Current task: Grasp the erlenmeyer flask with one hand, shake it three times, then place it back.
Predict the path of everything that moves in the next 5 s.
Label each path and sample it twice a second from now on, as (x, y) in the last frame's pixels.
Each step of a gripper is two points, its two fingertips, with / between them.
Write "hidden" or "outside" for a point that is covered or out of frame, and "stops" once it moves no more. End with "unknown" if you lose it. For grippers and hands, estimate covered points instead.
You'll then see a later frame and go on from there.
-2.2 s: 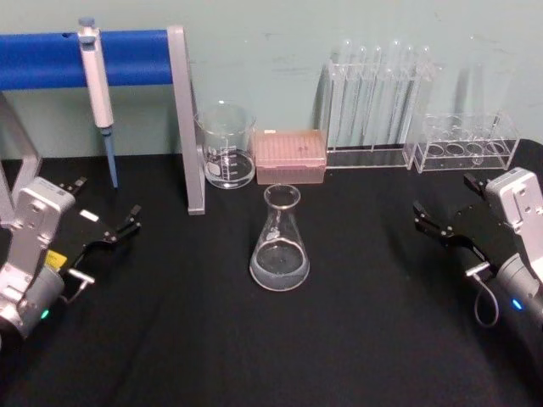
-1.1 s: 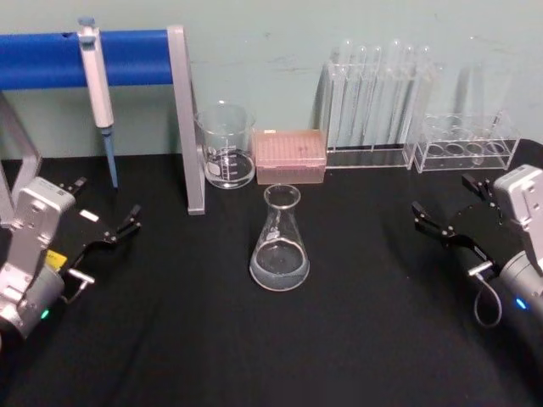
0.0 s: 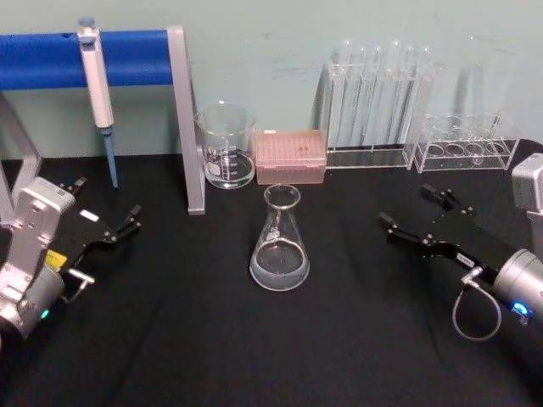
glass erlenmeyer flask: (280, 242) (280, 242) (280, 242) (280, 242) (280, 242) (280, 242) (280, 242) (280, 242) (280, 242) (282, 237) (290, 214)
robot's right gripper: (386, 219)/(427, 192) (344, 227)/(379, 194) (306, 228)/(337, 192) (281, 227)/(312, 190) (265, 227)/(296, 190) (256, 228)/(287, 191) (253, 225)/(285, 189) (254, 222)/(283, 190) (261, 214)/(276, 198) (264, 212)/(278, 196) (273, 179)/(289, 163)

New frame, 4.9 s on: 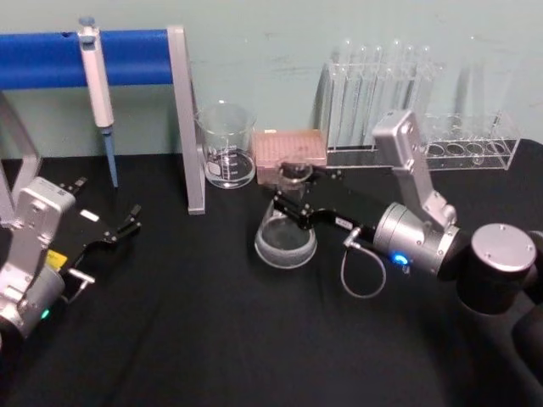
glass erlenmeyer flask: (288, 218) (301, 198) (315, 177) (324, 166) (321, 169) (302, 186) (277, 216) (260, 247) (251, 261) (269, 226) (292, 180)
robot's right gripper: (270, 186)/(286, 171) (287, 152)/(304, 136) (305, 131)/(323, 115) (310, 129)/(328, 113) (309, 131)/(327, 115) (284, 148)/(299, 129) (255, 191)/(264, 166) (237, 226)/(243, 197) (229, 242)/(233, 212) (236, 198)/(246, 172) (274, 142)/(291, 124)

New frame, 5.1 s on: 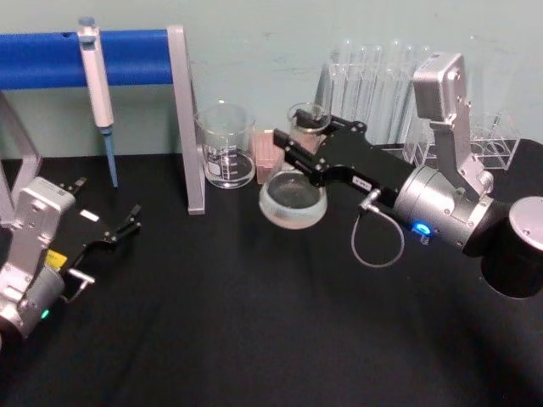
glass erlenmeyer flask: (297, 171) (328, 158) (359, 144) (335, 153) (290, 183) (266, 218) (262, 234) (263, 230) (286, 191) (329, 156) (360, 145)
robot's right gripper: (283, 134)/(302, 118) (335, 109)/(358, 99) (351, 105)/(374, 97) (321, 117)/(342, 105) (272, 149)/(290, 131) (246, 189)/(257, 165) (239, 217)/(247, 190) (240, 208)/(249, 182) (266, 154)/(283, 135) (319, 117)/(341, 106) (357, 105)/(380, 97)

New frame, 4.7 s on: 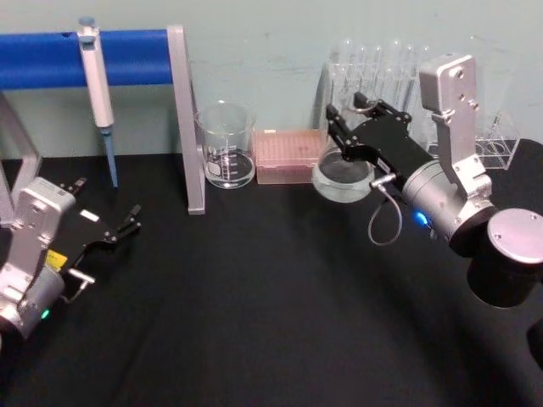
glass erlenmeyer flask: (348, 148) (367, 142) (344, 155) (321, 167) (300, 179) (291, 190) (287, 208) (287, 222) (287, 229) (288, 234) (288, 237)
robot's right gripper: (336, 112)/(359, 102) (361, 104)/(385, 96) (350, 107)/(373, 100) (314, 123)/(335, 112) (280, 148)/(298, 131) (272, 158)/(289, 140) (270, 177)/(286, 160) (269, 193)/(284, 177) (268, 201)/(283, 184) (268, 205)/(283, 189) (269, 209)/(284, 193)

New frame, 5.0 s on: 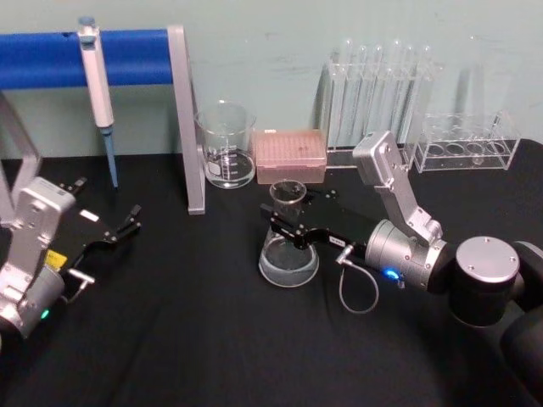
robot's right gripper: (269, 209)/(284, 193) (270, 209)/(286, 194) (263, 216)/(291, 187) (261, 220)/(295, 185) (283, 230)/(316, 194) (310, 236)/(342, 199) (342, 202)/(381, 172) (368, 177)/(414, 160) (368, 192)/(412, 176) stops

